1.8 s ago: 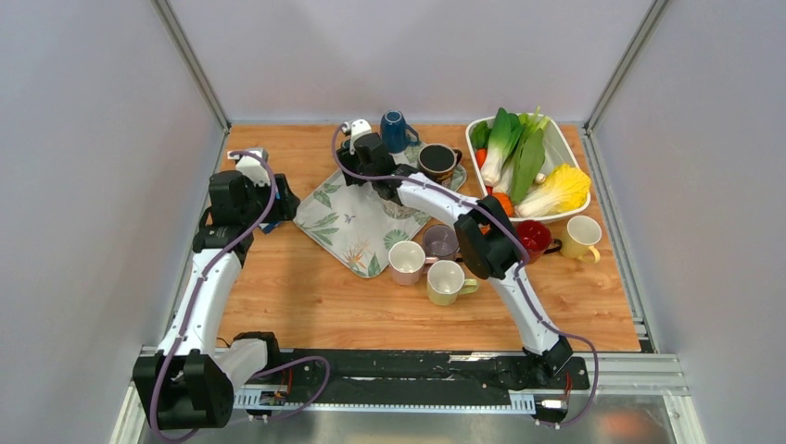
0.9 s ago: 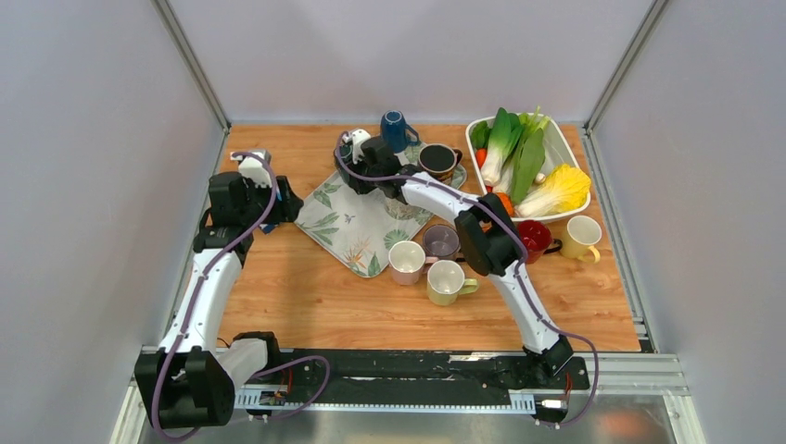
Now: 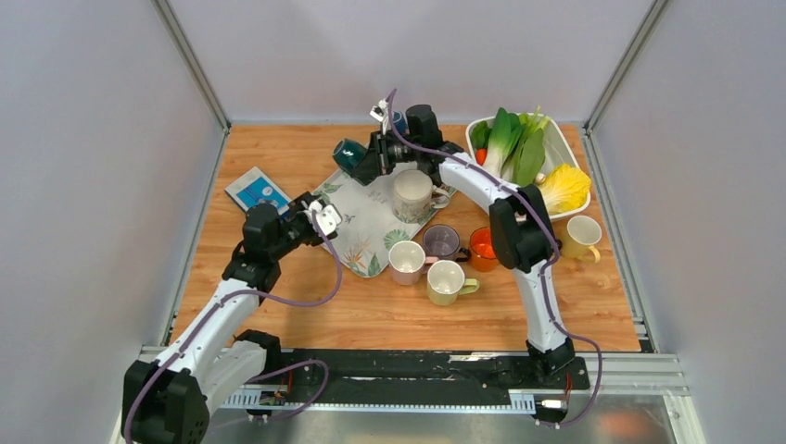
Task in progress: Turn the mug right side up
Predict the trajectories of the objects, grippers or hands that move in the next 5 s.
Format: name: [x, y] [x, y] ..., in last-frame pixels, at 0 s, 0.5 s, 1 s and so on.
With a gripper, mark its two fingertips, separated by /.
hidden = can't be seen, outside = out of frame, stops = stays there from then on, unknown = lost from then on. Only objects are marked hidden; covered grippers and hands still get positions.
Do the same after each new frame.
dark green mug: [350, 156] [349, 158] [343, 162] [345, 170] [347, 174] [346, 179] [343, 180] [351, 219] [352, 242] [352, 242] [349, 235]
robot's left gripper: [321, 196]/[334, 216] [309, 193]/[327, 211] [321, 172]/[334, 189] [326, 169]/[335, 182] [333, 175]/[333, 175] [331, 180]/[331, 180] [327, 181]/[327, 181] [334, 215]/[334, 215] [339, 231]/[339, 231] [340, 229]/[340, 229] [338, 218]/[338, 218]
robot's right gripper: [351, 173]/[353, 173] [341, 162]/[344, 164] [327, 141]/[330, 145] [335, 157]/[336, 161] [339, 155]/[340, 159] [337, 136]/[351, 166] [350, 128]/[375, 152] [389, 150]/[406, 128] [394, 206]/[387, 171] [366, 232]/[354, 205] [364, 228]/[359, 215]

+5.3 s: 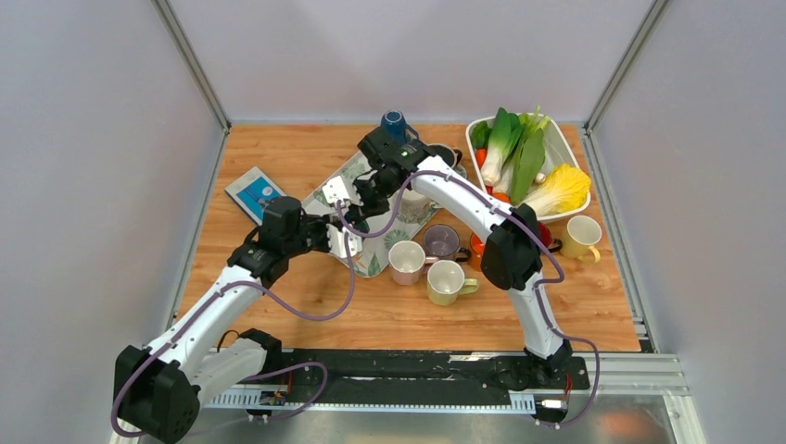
dark green mug: [349, 233] [344, 240] [346, 242] [346, 243] [345, 245] [339, 234] [334, 229] [332, 213] [365, 192] [426, 195] [458, 230]
robot's left gripper: [337, 220]/[337, 220] [323, 199]/[329, 216] [298, 208]/[317, 228] [320, 230]/[335, 243] [339, 236]/[339, 236] [333, 229]/[333, 229] [331, 221]/[332, 222] [304, 164]/[325, 177] [310, 140]/[328, 154] [312, 146]/[329, 157] [315, 151]/[331, 159]
robot's right gripper: [360, 220]/[358, 215] [359, 228]/[358, 223] [366, 237]/[366, 233] [367, 237]/[366, 233] [369, 240]/[367, 231] [362, 234]/[358, 220] [360, 227]/[359, 223] [356, 213]/[356, 208] [390, 198]/[390, 194] [450, 205]/[451, 200] [506, 244]/[509, 240]

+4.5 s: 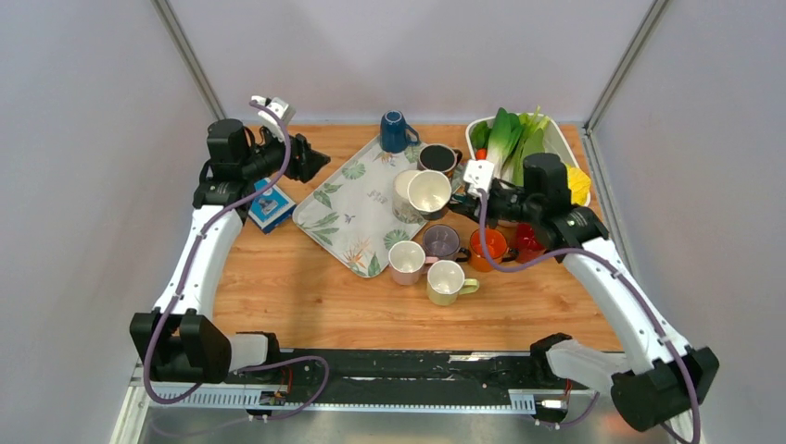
dark green mug: [430, 195] [460, 232] [490, 269] [489, 282] [491, 277] [495, 282] [495, 280] [486, 277] stops
robot's left gripper: [312, 146]/[329, 157] [315, 151]/[331, 159] [314, 153]/[330, 162] [313, 152]/[329, 162] [313, 155]/[328, 166] [313, 161]/[328, 171] [314, 163]/[329, 173] [317, 163]/[331, 173] [317, 167]/[332, 176] [318, 170]/[334, 177] [320, 175]/[335, 184]
robot's right gripper: [453, 207]/[454, 202] [507, 246]/[510, 241] [517, 285]/[519, 280] [514, 296]/[515, 291] [511, 295]/[513, 291] [521, 303]/[523, 294] [521, 290]/[523, 281] [512, 280]/[513, 271] [514, 288]/[516, 264] [518, 240]/[534, 200] [440, 167]/[459, 140]

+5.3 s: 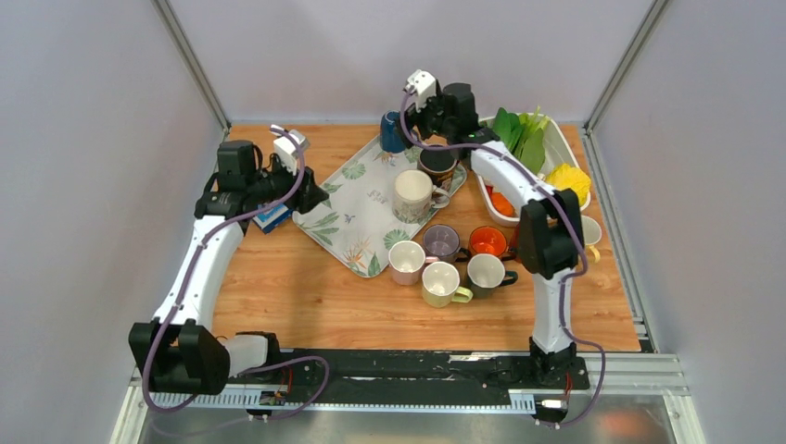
blue mug: [395, 131] [395, 132] [393, 133] hidden hidden hidden [383, 140] [377, 144] [361, 156] [354, 170] [351, 187]
robot's left gripper: [314, 183]/[329, 195] [312, 196]/[327, 208] [310, 198]/[326, 210] [311, 206]/[327, 217] [312, 204]/[327, 215] [312, 204]/[328, 215] [313, 203]/[328, 214] [312, 204]/[327, 214] [310, 202]/[326, 213] [306, 202]/[322, 216] [305, 204]/[321, 219]
robot's right gripper: [396, 130]/[420, 107] [377, 132]/[404, 118] [371, 137]/[396, 122] [345, 182]/[367, 169] [356, 144]/[383, 134] [371, 155]/[395, 149] [378, 162]/[396, 158] [385, 161]/[389, 159] [367, 173]/[370, 172] [352, 209]/[354, 208] [352, 213]/[368, 204]

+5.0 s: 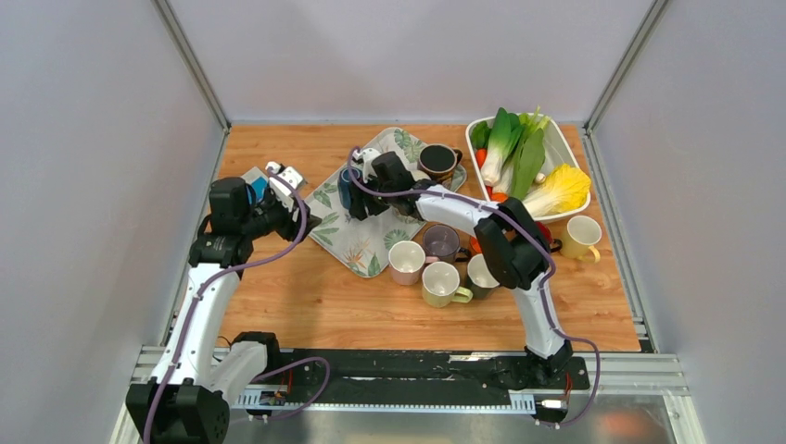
blue mug: [351, 188] [350, 185] [351, 183] [350, 183] [350, 184] [348, 176] [345, 167] [345, 172] [347, 180] [343, 203] [340, 221]
robot's left gripper: [304, 203]/[321, 219] [303, 202]/[320, 218] [304, 203]/[320, 219] [304, 206]/[321, 221] [303, 203]/[319, 219] [301, 197]/[316, 217] [314, 189]/[325, 206] [323, 179]/[332, 193] [333, 175]/[333, 175] [319, 171]/[319, 171] [326, 214]/[326, 214]
robot's right gripper: [351, 212]/[368, 203] [353, 205]/[365, 200] [361, 203]/[370, 198] [364, 207]/[371, 202] [362, 207]/[365, 205] [362, 195]/[363, 195] [361, 195]/[360, 195] [360, 199]/[360, 199] [358, 206]/[357, 208] [371, 180]/[369, 175] [389, 161]/[394, 122]

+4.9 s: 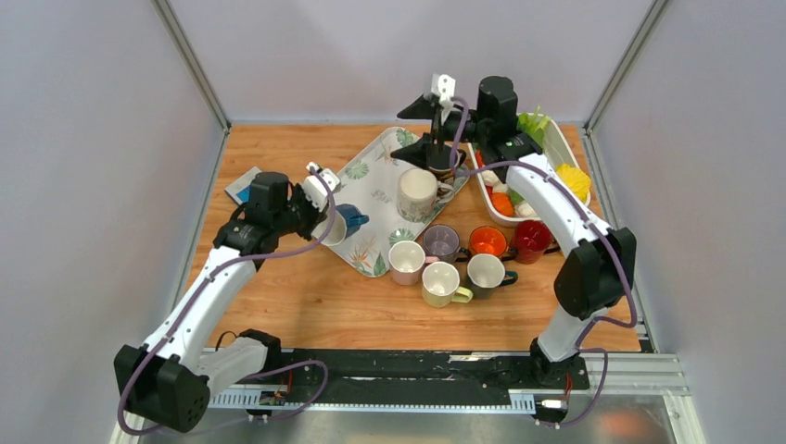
blue mug: [340, 223] [339, 215] [337, 214] [337, 215] [352, 208] [408, 187] [468, 175] [509, 207] [525, 233] [529, 246] [533, 258]
robot's left gripper: [326, 215]/[326, 215] [326, 206]/[326, 206] [322, 206]/[322, 206] [317, 201]/[328, 207] [307, 181]/[329, 191] [314, 164]/[336, 178] [325, 164]/[344, 177] stops
robot's right gripper: [390, 154]/[397, 116] [379, 215]/[372, 189] [356, 211]/[351, 198] [358, 209]/[356, 204] [362, 209]/[361, 204] [431, 197]/[432, 192] [473, 191]/[476, 186] [530, 224]/[534, 220] [542, 250]/[546, 246] [562, 255]/[565, 250] [552, 273]/[555, 269]

